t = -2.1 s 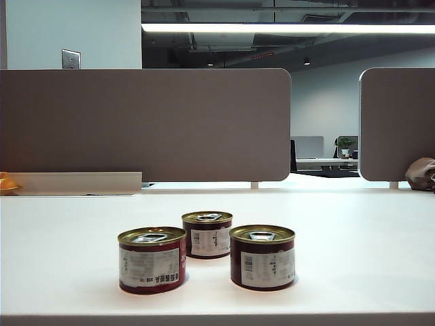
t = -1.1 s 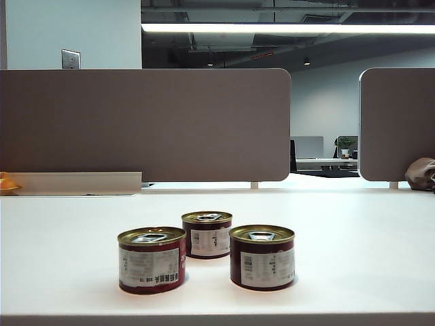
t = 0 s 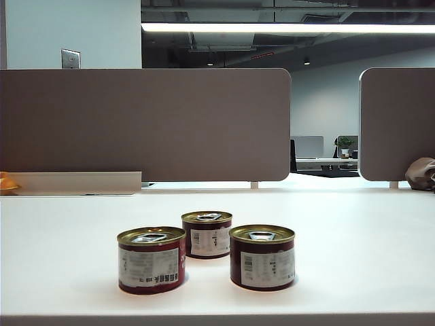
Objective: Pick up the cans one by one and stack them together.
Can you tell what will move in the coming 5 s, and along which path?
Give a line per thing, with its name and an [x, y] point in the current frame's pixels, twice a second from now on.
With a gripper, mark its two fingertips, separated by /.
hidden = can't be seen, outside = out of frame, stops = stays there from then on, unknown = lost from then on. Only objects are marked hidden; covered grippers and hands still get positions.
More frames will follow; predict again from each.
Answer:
red can with white label: [262, 257] [262, 257] [262, 257] [262, 257] [262, 257] [263, 255] [270, 229] [229, 168] [219, 194] [212, 198] [202, 197]
red can with white label: [207, 234] [207, 234] [207, 234] [207, 234] [207, 234] [207, 234] [207, 234] [207, 234] [207, 234] [203, 234] [193, 233]
robot's left gripper: outside outside [7, 89]/[9, 87] [56, 94]/[58, 92] [62, 105]/[66, 104] [34, 76]/[36, 76] [20, 41]/[23, 40] [20, 41]/[23, 40] [18, 43]/[21, 42] stops
robot's right gripper: outside outside [294, 97]/[307, 108] [281, 172]/[294, 174] [263, 225]/[299, 227] [235, 260]/[278, 251] [263, 261]/[288, 250] [210, 186]/[237, 184] [195, 210]/[223, 206] [197, 211]/[225, 206] [181, 212]/[209, 208]

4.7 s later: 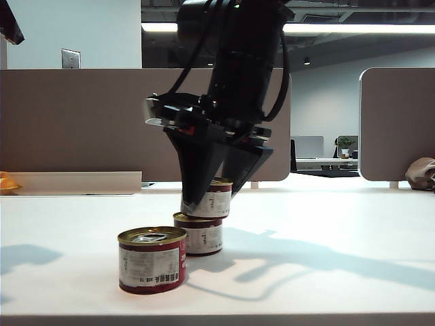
red can with white label: [207, 198] [198, 197] [195, 187] [191, 185] [190, 193] [195, 197] [201, 198] stops
red can with white label: [198, 234] [189, 233] [187, 231] [187, 230] [189, 231] [196, 231] [201, 232] stops
robot's left gripper: [18, 43]/[20, 43] [18, 43]/[20, 43] [18, 43]/[20, 43] [18, 43]/[20, 43] [15, 46]/[17, 46] [14, 47]/[16, 46] [14, 47]/[16, 46] [15, 47]/[17, 46] [48, 60]/[50, 59] [102, 143]/[123, 132] [136, 195]/[170, 181]
robot's right gripper: [188, 213]/[216, 208] [178, 211]/[206, 207] [178, 204]/[206, 199] [169, 192]/[198, 188] [171, 210]/[199, 204] [177, 214]/[208, 207] [196, 231]/[233, 218] [184, 217]/[232, 203] [205, 133]/[251, 136] outside outside

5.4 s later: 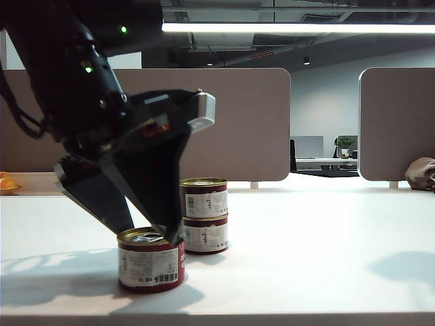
red can with white label: [152, 260] [150, 259] [149, 235] [151, 194] [162, 162] [177, 155] [190, 159] [199, 156] [199, 161] [201, 166] [201, 166]
robot's left gripper: [138, 242]/[183, 246] [143, 263]/[189, 269] [157, 257]/[187, 260] [151, 202]/[181, 201] [174, 136]/[203, 131] [178, 160]/[206, 157] [204, 141]/[232, 136] [195, 164]/[223, 160] [198, 171]/[226, 166] [199, 174]/[230, 169] [199, 157]/[236, 148]

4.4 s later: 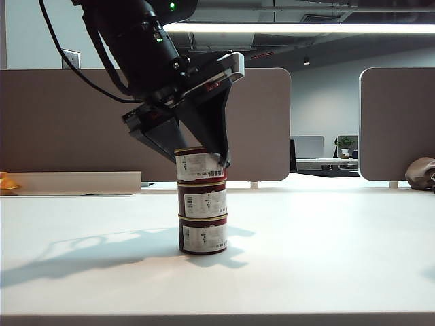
robot's left gripper: [199, 174]/[230, 169] [199, 162]/[235, 154] [206, 56]/[210, 54] outside outside outside [28, 54]/[30, 52] [45, 125]/[47, 124] [37, 146]/[39, 146] [36, 146]/[38, 146] [8, 105]/[11, 104]
robot's right gripper: outside outside outside outside outside outside [400, 79]/[401, 81] [407, 153]/[409, 154] [398, 178]/[400, 177] [399, 178]/[401, 177] [410, 170]/[412, 169]

